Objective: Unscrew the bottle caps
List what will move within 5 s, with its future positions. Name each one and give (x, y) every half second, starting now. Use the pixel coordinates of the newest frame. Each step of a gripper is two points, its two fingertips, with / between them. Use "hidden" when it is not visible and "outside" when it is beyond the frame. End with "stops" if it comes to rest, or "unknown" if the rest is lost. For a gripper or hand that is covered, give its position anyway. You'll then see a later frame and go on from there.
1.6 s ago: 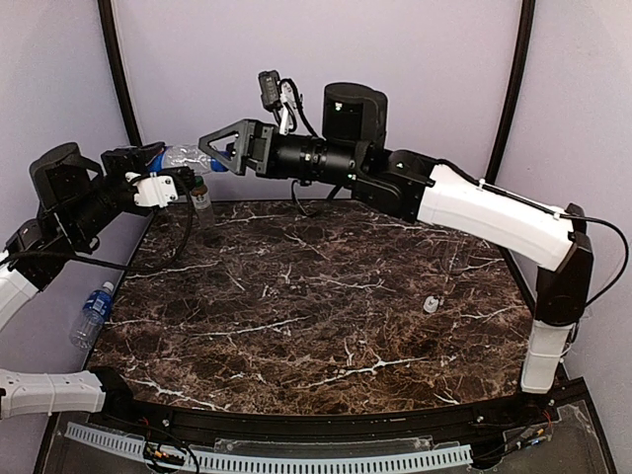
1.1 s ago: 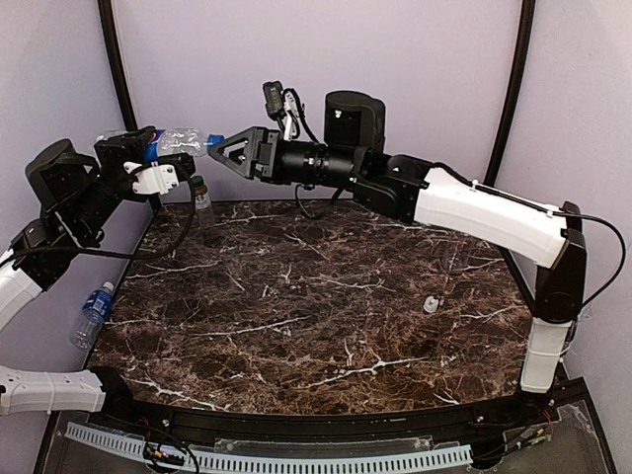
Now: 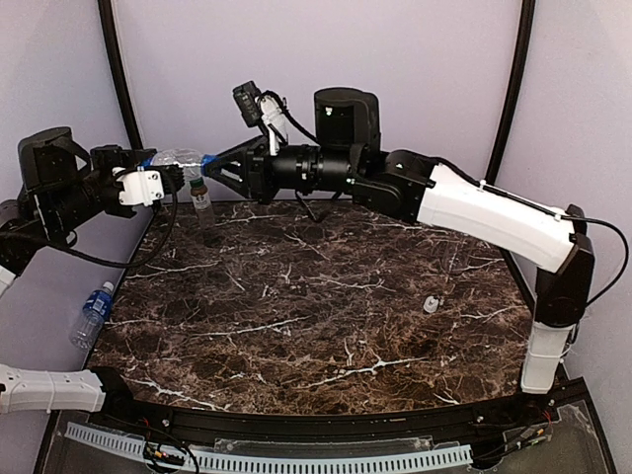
clear Pepsi bottle with blue label: (163, 165) (158, 246) (168, 218) (175, 193) (178, 181) (178, 181) (173, 221) (170, 262) (175, 238) (182, 208) (179, 196)
blue bottle cap: (209, 165) (206, 257) (217, 220) (228, 194) (234, 188) (234, 188) (226, 232) (223, 278) (227, 246) (232, 208) (232, 198)
robot's left gripper: (156, 151)/(159, 170) (165, 233)/(162, 252) (169, 219)/(168, 236) (168, 175)/(171, 189) (174, 166)/(177, 179) (175, 166)/(178, 179) (171, 192)/(172, 206) (178, 253)/(175, 265) (174, 249)/(172, 260) (173, 195)/(174, 205) (171, 173)/(173, 183)
robot's right gripper: (205, 172)/(212, 166) (207, 268)/(205, 252) (212, 268)/(218, 205) (244, 173)/(270, 161) (228, 194)/(240, 198) (230, 189)/(236, 191) (212, 230)/(219, 215) (227, 282)/(222, 271) (230, 277)/(223, 231) (252, 191)/(286, 152) (225, 193)/(243, 193)

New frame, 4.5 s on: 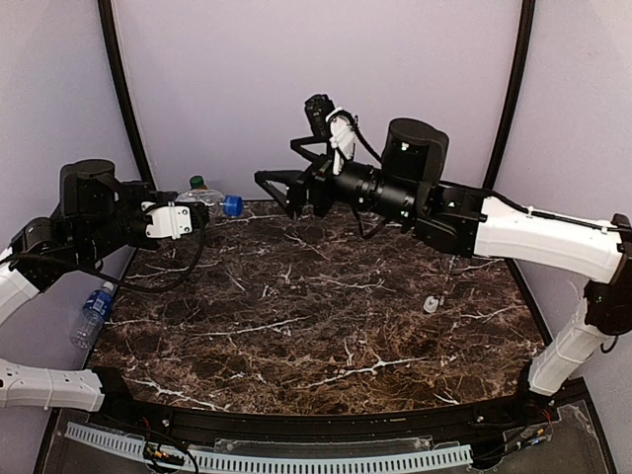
clear Pepsi bottle with blue label: (183, 205) (179, 195) (175, 185) (179, 228) (180, 257) (179, 260) (178, 252) (179, 240) (182, 234) stops
blue bottle cap: (232, 205) (232, 198) (232, 190) hidden (235, 283) (234, 276) (267, 250) hidden hidden hidden hidden
robot's left gripper: (173, 193)/(174, 203) (171, 173)/(173, 183) (170, 171)/(172, 181) (183, 211)/(183, 221) (190, 250)/(188, 259) (181, 247)/(180, 257) (177, 246)/(175, 255) (176, 226)/(176, 236) stops
robot's right gripper: (254, 181)/(288, 148) (224, 193)/(240, 194) (227, 190)/(232, 191) (231, 243)/(238, 230) (241, 283)/(236, 272) (233, 278)/(228, 267) (238, 264)/(236, 250) (331, 195)/(331, 194) (391, 282)/(391, 282) (382, 295)/(383, 295) (382, 298)/(389, 298)

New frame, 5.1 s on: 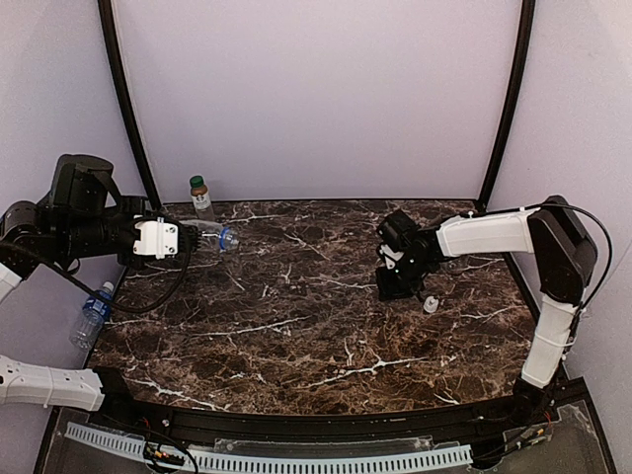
clear Pepsi bottle with blue label: (183, 234) (183, 234) (183, 230) (173, 203) (183, 217) (184, 216) (181, 216) (240, 214) (338, 213) (399, 221) (413, 225)
blue bottle cap: hidden (389, 304) (378, 305) stops
robot's left gripper: (178, 223)/(177, 232) (178, 223)/(177, 232) (177, 221)/(177, 231) (182, 204)/(183, 215) (197, 226)/(195, 239) (197, 226)/(195, 239) (192, 221)/(190, 234) (196, 204)/(189, 258) (162, 188)/(178, 243) (113, 245)/(149, 266) (94, 272)/(131, 271)
robot's right gripper: (382, 297)/(390, 296) (383, 297)/(395, 295) (372, 289)/(387, 285) (294, 209)/(315, 170) (209, 232)/(221, 179) (198, 188)/(207, 162) (180, 183)/(191, 153) (186, 176)/(194, 161) (323, 146)/(333, 142) (410, 189)/(419, 188) (408, 192)/(416, 190)

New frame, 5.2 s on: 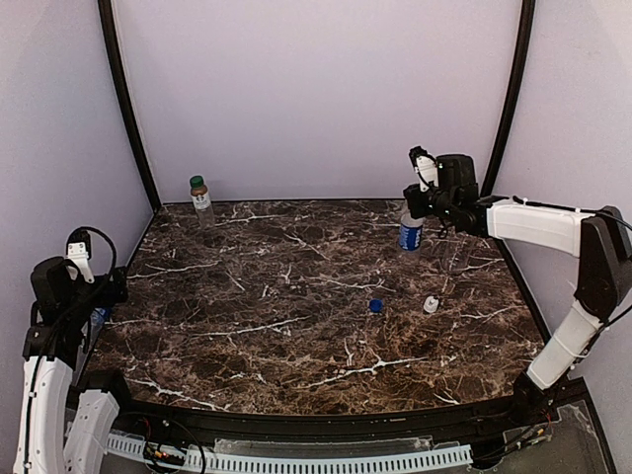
blue-labelled bottle with white cap: (92, 316) (92, 316) (92, 316) (92, 316) (92, 320) (92, 320) (92, 320) (122, 253) (165, 205) (184, 230) (199, 253)
robot's left gripper: (89, 273)/(125, 269) (91, 272)/(127, 269) (93, 271)/(129, 268) (87, 209)/(120, 217) (83, 295)/(106, 320) (81, 309)/(101, 336) (84, 314)/(96, 329) (107, 256)/(120, 265) (178, 189)/(183, 201) (201, 237)/(204, 253) (198, 262)/(207, 278)
robot's right gripper: (407, 193)/(415, 190) (398, 203)/(424, 194) (398, 190)/(432, 179) (398, 159)/(430, 148) (372, 188)/(405, 169) (373, 191)/(406, 172) (370, 194)/(403, 175) (367, 192)/(399, 175) (278, 156)/(306, 141) (224, 159)/(253, 147) (197, 196)/(230, 178)

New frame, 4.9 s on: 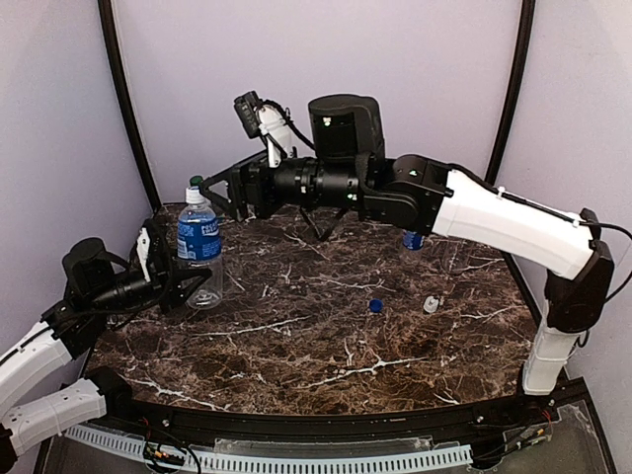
blue-labelled bottle with white cap: (199, 251) (195, 263) (193, 268) (193, 267) (195, 269) (192, 271) (185, 260) (169, 223) (162, 215) (162, 217) (176, 253)
robot's left gripper: (201, 256)/(209, 271) (196, 271)/(205, 288) (194, 269)/(204, 287) (193, 269)/(204, 287) (192, 267)/(209, 299) (194, 263)/(207, 288) (194, 262)/(204, 282) (160, 212)/(176, 234) (149, 193)/(163, 215) (151, 194)/(164, 215) (173, 244)/(179, 271)
robot's right gripper: (203, 186)/(235, 169) (185, 207)/(215, 189) (178, 222)/(203, 201) (181, 230)/(193, 219) (183, 232)/(191, 225) (180, 234)/(187, 227) (179, 237)/(194, 221) (189, 202)/(220, 188) (186, 195)/(207, 192) (192, 200)/(200, 199) (204, 254)/(208, 241)

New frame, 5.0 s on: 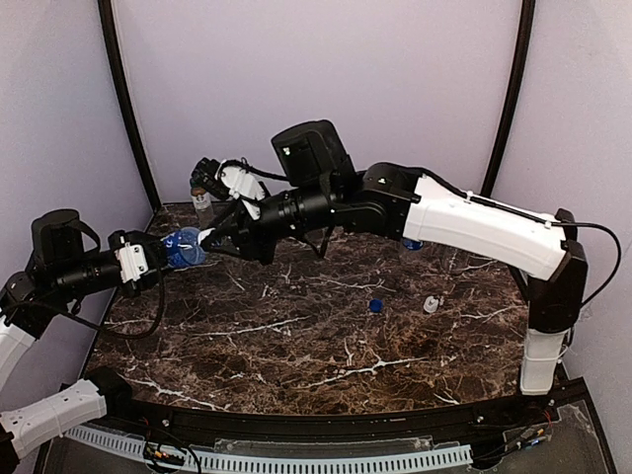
blue-labelled bottle with white cap: (176, 251) (180, 286) (183, 280) (182, 245) (179, 221) (178, 212) (179, 213) (179, 212) (180, 221) (182, 271) (186, 300)
robot's left gripper: (171, 239)/(178, 265) (188, 289)/(187, 315) (187, 294)/(187, 318) (176, 233)/(186, 254) (165, 199)/(177, 218) (167, 200)/(177, 219) (166, 200)/(177, 219) (166, 199)/(177, 219) (169, 203)/(179, 223) (183, 263)/(186, 288) (187, 298)/(186, 321)
robot's right gripper: (203, 248)/(207, 236) (220, 303)/(213, 287) (223, 302)/(209, 283) (213, 235)/(235, 182) (199, 195)/(223, 195) (206, 206)/(221, 208) (211, 197)/(226, 199) (210, 196)/(223, 198) (212, 203)/(220, 204) (213, 277)/(215, 261) (225, 310)/(215, 301)

